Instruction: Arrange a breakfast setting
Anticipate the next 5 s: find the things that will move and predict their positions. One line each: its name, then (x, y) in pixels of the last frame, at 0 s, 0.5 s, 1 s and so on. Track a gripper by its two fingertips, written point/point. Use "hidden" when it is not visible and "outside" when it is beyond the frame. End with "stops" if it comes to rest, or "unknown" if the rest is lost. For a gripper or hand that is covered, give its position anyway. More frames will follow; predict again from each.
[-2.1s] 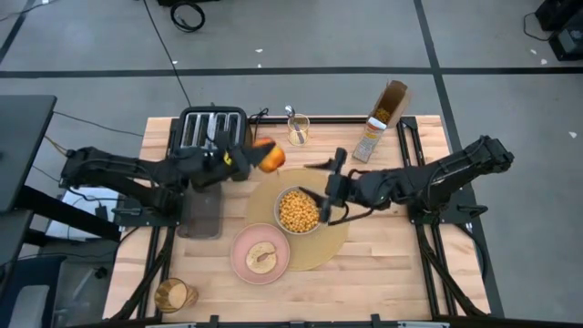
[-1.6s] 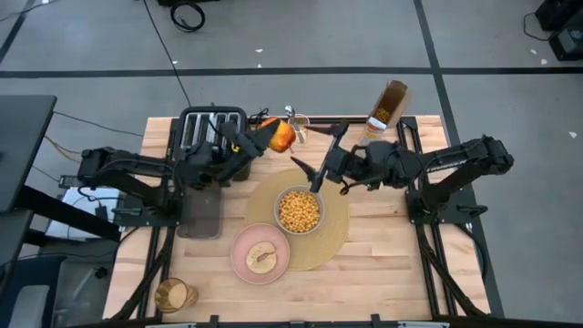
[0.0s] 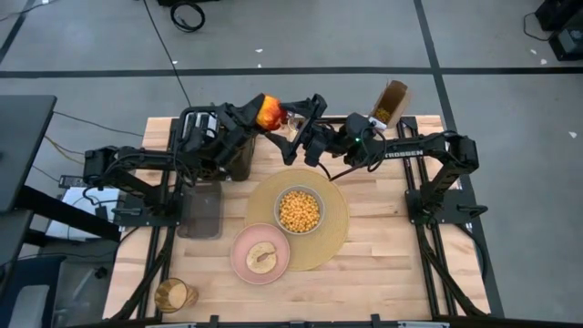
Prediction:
red apple: (269, 112) (265, 109) (267, 113) (274, 120) (274, 127) (278, 128) (280, 129) (274, 149) (271, 166) (271, 175) (271, 176)
robot's left gripper: (275, 100)/(263, 97) (272, 98)/(260, 96) (273, 98)/(266, 103) (281, 106)/(275, 115) (283, 107)/(277, 115) (273, 99)/(270, 112) (230, 86)/(233, 103) (236, 106)/(237, 122) (237, 109)/(238, 124) stops
robot's right gripper: (263, 134)/(277, 106) (265, 127)/(279, 100) (265, 127)/(281, 100) (265, 133)/(278, 109) (265, 134)/(277, 111) (266, 138)/(278, 113) (278, 141)/(284, 114) (265, 162)/(274, 144) (266, 179)/(279, 167) (266, 185)/(278, 173) (264, 189)/(277, 175)

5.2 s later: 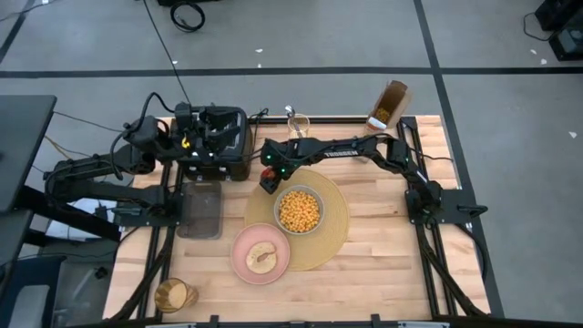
robot's left gripper: (239, 113)/(240, 127) (240, 114)/(241, 128) (241, 117)/(242, 132) (242, 122)/(242, 136) (242, 125)/(243, 139) (240, 121)/(243, 134) stops
robot's right gripper: (265, 189)/(277, 175) (267, 185)/(280, 172) (274, 161)/(287, 147) (288, 115)/(301, 106) (277, 115)/(291, 101) (282, 114)/(295, 103) (284, 113)/(293, 106) (284, 111)/(290, 106) (279, 114)/(289, 105) (281, 119)/(288, 110) (282, 117)/(286, 111)

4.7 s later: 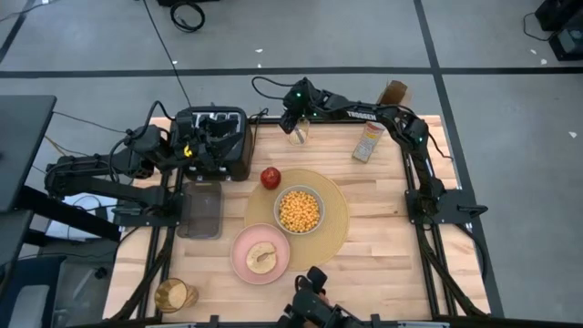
spoon with lavender handle: (296, 125) (294, 122) (292, 116) (296, 136) (296, 172) (281, 187) (280, 177) (272, 133) (258, 98) (250, 90) (254, 97)
robot's left gripper: (240, 120)/(242, 133) (237, 119)/(240, 132) (219, 113)/(220, 131) (263, 143)/(260, 161) (297, 173)/(282, 191) (291, 194)/(282, 202) (286, 196)/(285, 198) (280, 134)/(280, 136) (262, 92)/(262, 92) (262, 97)/(262, 98) (265, 102)/(265, 103)
robot's right gripper: (281, 117)/(287, 111) (279, 113)/(284, 107) (277, 100)/(282, 94) (291, 121)/(285, 112) (297, 173)/(286, 162) (279, 181)/(268, 171) (280, 179)/(265, 167) (308, 137)/(306, 113) (279, 145)/(287, 129) (264, 117)/(274, 103) (260, 119)/(268, 107)

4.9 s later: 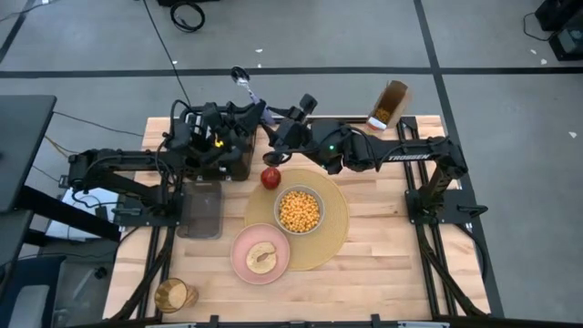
spoon with lavender handle: (253, 96) (256, 102) (259, 109) (260, 111) (262, 114) (285, 146) (322, 196) (334, 224) (334, 209) (339, 211) (339, 213)
robot's left gripper: (264, 102)/(265, 103) (268, 110)/(268, 111) (269, 116)/(270, 118) (270, 120)/(270, 121) (271, 124)/(270, 129) (260, 155)/(253, 170) (250, 193)/(241, 206) (248, 205)/(238, 219) (250, 196)/(242, 210) stops
robot's right gripper: (260, 120)/(268, 106) (259, 120)/(264, 112) (265, 132)/(268, 125) (263, 139)/(265, 133) (265, 138)/(265, 137) (287, 170)/(287, 169) (327, 223)/(328, 222) (332, 247)/(333, 247) (330, 222)/(330, 224) (334, 226)/(335, 227) (336, 227)/(337, 228)

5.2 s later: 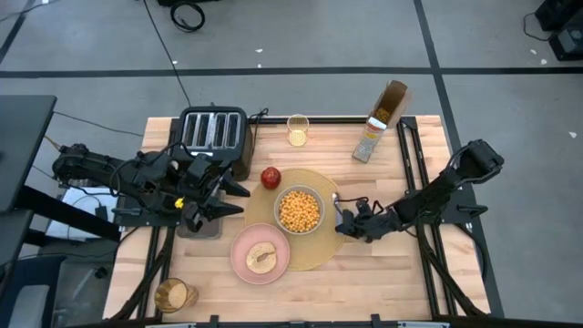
spoon with lavender handle: (339, 214) (338, 218) (338, 220) (339, 223) (339, 224) (339, 224) (338, 224) (338, 224) (332, 224) stops
robot's left gripper: (251, 196)/(243, 210) (251, 196)/(243, 210) (251, 196)/(243, 210) (252, 197)/(244, 211) (252, 197)/(244, 211) (252, 197)/(244, 211) (252, 197)/(244, 211) (251, 197)/(244, 211) (251, 197)/(244, 210) (251, 197)/(244, 210) (244, 209)/(233, 223)
robot's right gripper: (335, 229)/(337, 230) (338, 235)/(340, 236) (335, 237)/(337, 238) (336, 242)/(341, 243) (337, 237)/(343, 238) (344, 210)/(351, 209) (337, 204)/(344, 203) (341, 208)/(348, 206) (332, 208)/(339, 207) (323, 200)/(329, 195) (315, 192)/(320, 185)

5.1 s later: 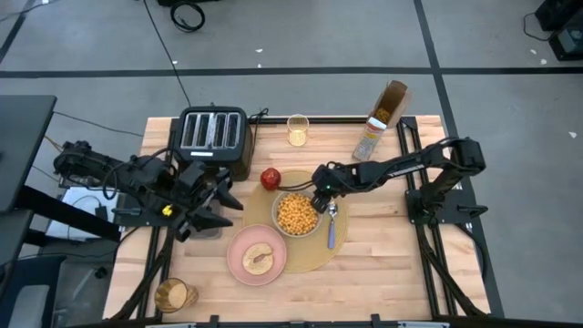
robot's left gripper: (243, 211)/(231, 225) (248, 213)/(239, 226) (248, 252)/(244, 260) (232, 305)/(236, 310) (192, 311)/(199, 315) (176, 299)/(190, 308) (180, 306)/(190, 313) (181, 310)/(181, 310) (179, 299)/(179, 299) (227, 261)/(227, 261) (242, 241)/(242, 241)
robot's right gripper: (314, 193)/(318, 187) (311, 192)/(315, 186) (322, 177)/(326, 170) (336, 192)/(338, 183) (346, 219)/(346, 209) (343, 222)/(343, 212) (339, 213)/(340, 203) (330, 208)/(330, 197) (320, 208)/(322, 187) (287, 246)/(285, 218) (265, 244)/(263, 220)

